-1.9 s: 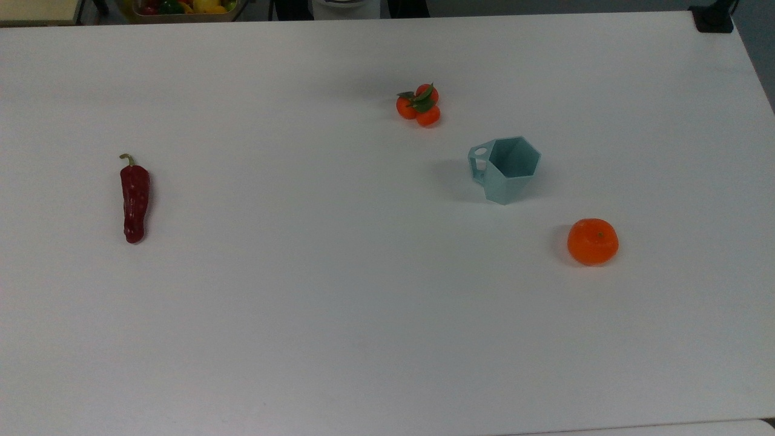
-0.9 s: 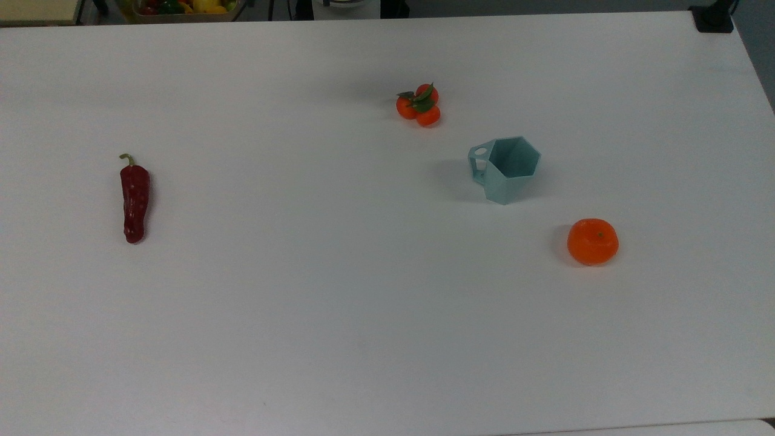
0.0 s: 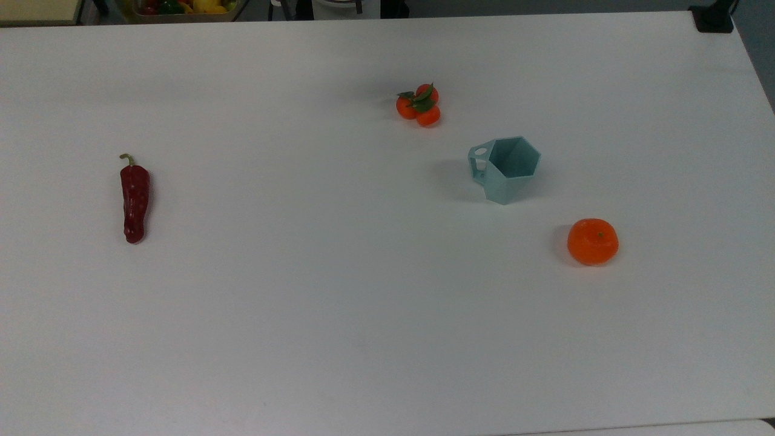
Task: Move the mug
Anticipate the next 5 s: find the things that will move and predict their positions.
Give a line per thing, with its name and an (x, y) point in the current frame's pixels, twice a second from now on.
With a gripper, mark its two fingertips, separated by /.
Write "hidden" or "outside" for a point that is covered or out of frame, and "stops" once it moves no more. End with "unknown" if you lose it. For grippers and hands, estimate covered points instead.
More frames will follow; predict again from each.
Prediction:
light blue hexagonal mug: (507, 170) (507, 170) (507, 170) (507, 170) (507, 170) (507, 170) (507, 170) (510, 176) (513, 175) (518, 173) (525, 141)
gripper: (291, 16)/(355, 9) (319, 21)/(379, 1) (390, 27)/outside (436, 98)/(476, 63) (450, 138)/(483, 107) (460, 158)/(482, 133) (463, 161)/(481, 140) (473, 155)/(480, 146) (474, 154)/(481, 146) (480, 150)/(487, 141) (489, 125)/(497, 117)

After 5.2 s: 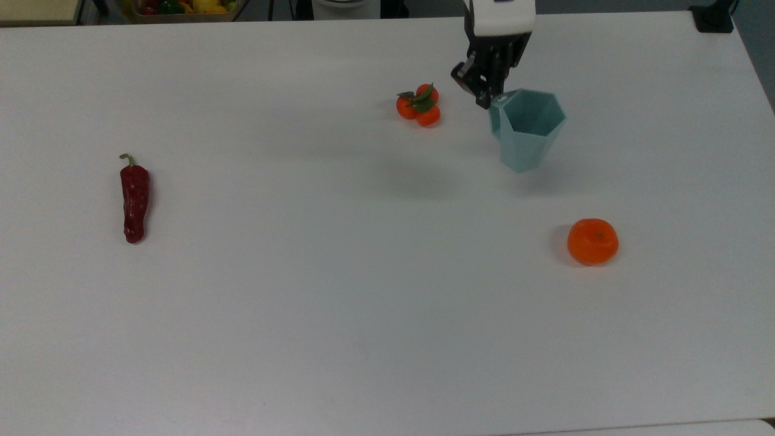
light blue hexagonal mug: (527, 127) (448, 71) (346, 64) (286, 88) (267, 119) stops
gripper: (483, 102)/(493, 94) (411, 38)/(424, 31) (312, 21)/(327, 16) (250, 45)/(264, 43) (251, 82)/(264, 80) (252, 89)/(265, 87) (252, 89)/(266, 87) (238, 87)/(278, 82) (225, 34)/(281, 32) outside outside

